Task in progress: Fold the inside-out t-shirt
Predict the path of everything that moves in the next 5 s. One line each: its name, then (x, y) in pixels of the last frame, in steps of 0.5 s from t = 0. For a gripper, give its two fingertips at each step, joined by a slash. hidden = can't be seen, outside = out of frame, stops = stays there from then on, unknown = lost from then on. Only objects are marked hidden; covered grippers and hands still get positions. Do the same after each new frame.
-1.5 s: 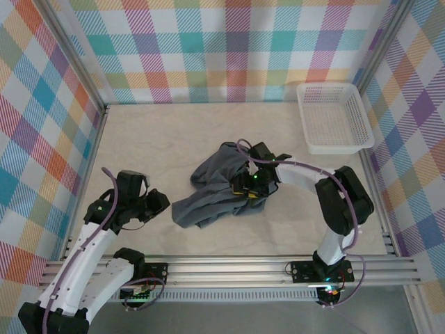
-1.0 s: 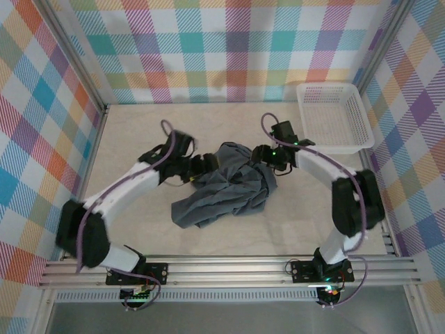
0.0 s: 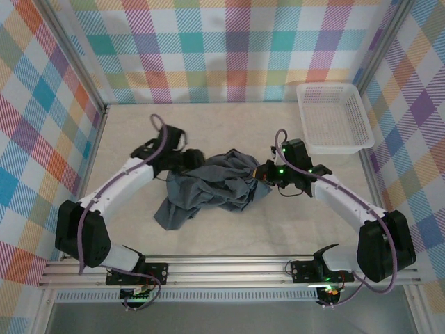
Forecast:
gray t-shirt: (212, 188) (213, 191) (214, 195) (213, 199) (210, 194) (222, 194) (216, 189) (218, 190) (221, 190) (221, 189) (217, 188)
robot's left gripper: (193, 167)/(203, 162) (236, 186)/(236, 186) (196, 203)/(196, 203) (189, 203)/(189, 203) (167, 193)/(174, 191) (191, 185)/(206, 184) (204, 154)/(210, 154) (213, 166)/(214, 166) (216, 162)/(216, 162) (205, 160)/(205, 159) (197, 155)/(198, 155)
robot's right gripper: (255, 175)/(255, 175) (258, 171)/(258, 171) (265, 203)/(273, 207) (215, 194)/(227, 184) (239, 155)/(239, 155) (236, 162)/(237, 162) (233, 154)/(233, 154) (248, 154)/(257, 155) (224, 171)/(235, 160) (231, 161)/(232, 161) (231, 172)/(240, 162)

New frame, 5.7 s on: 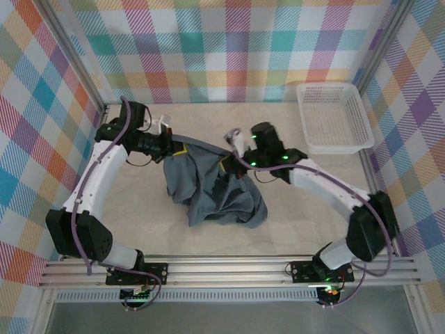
gray t-shirt: (211, 182) (207, 181) (206, 184) (210, 183) (236, 178) (233, 179) (231, 179) (226, 179) (223, 181) stops
robot's left gripper: (186, 150)/(186, 150) (157, 158)/(170, 152) (156, 168)/(160, 166) (167, 156)/(177, 151) (187, 182)/(198, 200) (230, 163)/(247, 175) (242, 159)/(246, 160) (229, 157)/(229, 157) (225, 161)/(225, 161) (223, 157)/(223, 157) (217, 152)/(218, 152)
robot's right gripper: (221, 163)/(221, 163) (224, 161)/(224, 161) (226, 158)/(227, 157) (241, 157)/(241, 157) (281, 151)/(281, 151) (259, 140)/(259, 140) (256, 140)/(256, 140) (260, 152)/(260, 152) (254, 155)/(264, 162) (237, 167)/(237, 167) (230, 177)/(243, 179)

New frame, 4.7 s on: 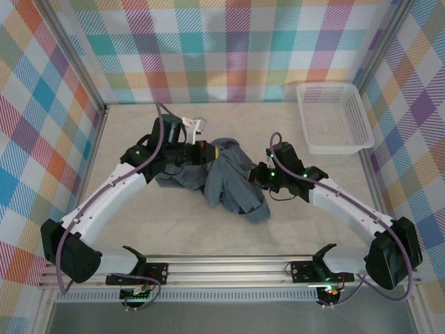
robot's left gripper: (217, 152)/(217, 152) (218, 152)/(220, 151) (219, 152)/(219, 152) (217, 151)/(217, 151) (215, 152)/(216, 152) (196, 156)/(200, 156) (201, 173)/(208, 170) (219, 170)/(219, 170) (208, 151)/(209, 151) (218, 160)/(218, 160) (217, 163)/(217, 163)
robot's right gripper: (250, 177)/(250, 177) (220, 168)/(228, 166) (230, 171)/(230, 171) (248, 196)/(263, 193) (233, 163)/(235, 161) (226, 158)/(227, 158) (230, 152)/(231, 152) (232, 152)/(232, 152) (252, 169)/(257, 172) (223, 173)/(231, 164) (219, 187)/(223, 175)

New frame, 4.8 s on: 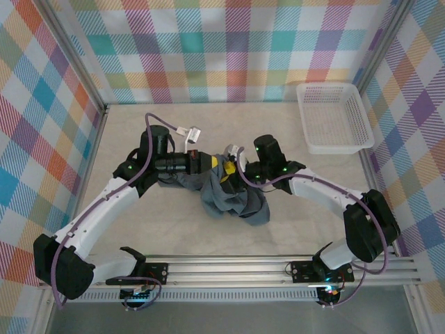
robot's left gripper: (217, 162)/(217, 162) (216, 161)/(216, 161) (212, 154)/(216, 154) (199, 170)/(204, 169) (204, 167)/(213, 167) (218, 150)/(218, 150) (223, 156)/(223, 156) (221, 161)/(221, 161) (220, 163)/(220, 163) (217, 151)/(218, 151) (194, 157)/(204, 161)
robot's right gripper: (217, 184)/(221, 172) (220, 175)/(220, 175) (229, 167)/(229, 167) (229, 160)/(229, 160) (227, 163)/(227, 162) (255, 166)/(256, 166) (236, 171)/(245, 163) (224, 165)/(233, 153) (226, 166)/(233, 155) (222, 154)/(222, 154) (236, 146)/(237, 146)

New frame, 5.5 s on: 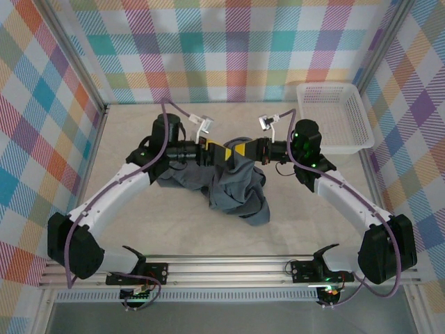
robot's left gripper: (224, 149)/(230, 153) (228, 152)/(228, 152) (218, 138)/(218, 138) (214, 137)/(214, 136) (190, 140)/(199, 132) (199, 170)/(200, 170) (205, 163)/(215, 162) (206, 154)/(207, 154) (190, 145)/(190, 145) (199, 150)/(199, 150) (199, 150)/(199, 150)
robot's right gripper: (237, 148)/(237, 148) (244, 144)/(245, 144) (232, 158)/(238, 154) (219, 163)/(219, 163) (220, 160)/(220, 160) (218, 161)/(218, 161) (218, 161)/(218, 160) (217, 162)/(217, 162) (229, 153)/(229, 153) (225, 166)/(231, 158) (212, 160)/(217, 157)

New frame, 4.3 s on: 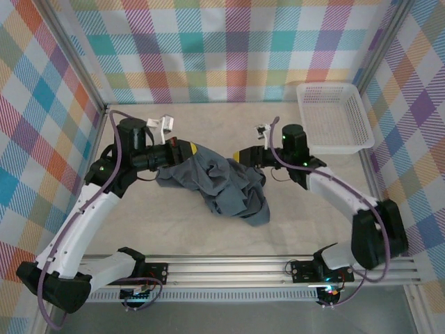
robot's left gripper: (195, 148)/(195, 148) (199, 150)/(199, 150) (199, 150)/(199, 150) (199, 150)/(199, 150) (199, 150)/(199, 150) (199, 150)/(199, 150) (187, 147)/(188, 147) (192, 154)/(203, 164) (208, 149)/(217, 161) (201, 147)/(201, 147) (194, 139)/(194, 139)
robot's right gripper: (234, 156)/(238, 155) (214, 155)/(218, 151) (211, 169)/(218, 167) (217, 168)/(224, 167) (209, 170)/(216, 170) (214, 167)/(215, 167) (224, 152)/(224, 152) (223, 158)/(223, 158) (220, 160)/(220, 160) (225, 157)/(225, 157) (232, 160)/(236, 159)

